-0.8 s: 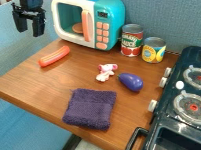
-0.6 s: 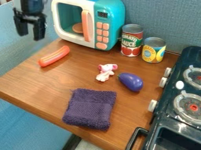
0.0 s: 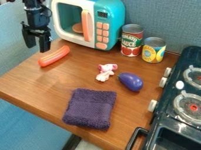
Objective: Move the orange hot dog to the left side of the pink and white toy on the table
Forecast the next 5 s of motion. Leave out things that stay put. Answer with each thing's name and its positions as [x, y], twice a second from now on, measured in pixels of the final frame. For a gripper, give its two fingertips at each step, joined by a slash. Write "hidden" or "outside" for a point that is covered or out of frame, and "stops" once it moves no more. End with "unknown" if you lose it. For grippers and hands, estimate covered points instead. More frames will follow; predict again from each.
orange hot dog: [54, 57] [54, 57] [54, 57] [55, 55] [55, 52] [56, 49] [63, 55] [72, 62] [77, 67] [79, 70] [80, 70]
black robot gripper: [31, 47]/[44, 52] [42, 48]/[55, 53] [46, 50]/[59, 56] [48, 50]/[60, 56] [49, 49]/[60, 54] [51, 47]/[60, 51] [58, 54]/[68, 58] [68, 61]/[77, 66] [72, 65]/[82, 70] [74, 67]/[86, 73] [74, 66]/[89, 71]

